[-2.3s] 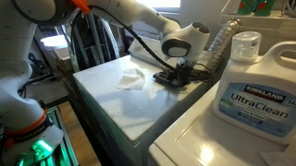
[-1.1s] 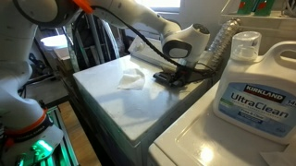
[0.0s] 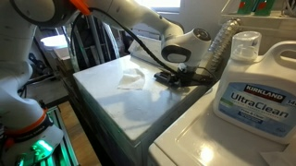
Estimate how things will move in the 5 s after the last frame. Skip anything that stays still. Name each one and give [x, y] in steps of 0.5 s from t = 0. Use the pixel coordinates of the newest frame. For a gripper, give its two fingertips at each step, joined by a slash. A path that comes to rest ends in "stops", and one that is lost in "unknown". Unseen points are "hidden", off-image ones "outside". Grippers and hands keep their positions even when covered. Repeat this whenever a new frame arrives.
gripper: [185, 85]/[171, 86] [190, 82]/[175, 82] [192, 81]/[177, 81] [195, 79]/[181, 79] [193, 78]/[179, 77] [187, 80]/[172, 77] [185, 82]/[171, 77] [183, 80]/[170, 73] [177, 85]/[164, 79] stops

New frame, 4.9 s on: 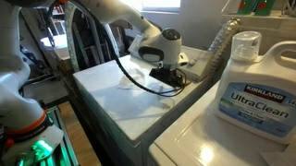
gripper: [175, 85]/[162, 79] [175, 86]/[163, 80] [175, 85]/[164, 80] [176, 82]/[164, 77] [177, 80]/[166, 75] [180, 77]/[168, 73] [176, 81]/[165, 76] [176, 81]/[164, 76] [174, 83]/[162, 78] stops

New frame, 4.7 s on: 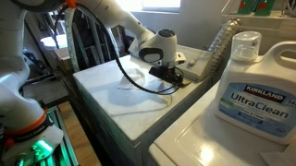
gripper: [175, 85]/[163, 80] [174, 84]/[163, 78] [174, 84]/[163, 78] [175, 84]/[162, 80] [174, 84]/[163, 80] [176, 82]/[165, 76] [177, 81]/[166, 76] [177, 79]/[165, 74] [175, 77]/[163, 71] [172, 73]/[160, 66] [168, 66]/[155, 60]

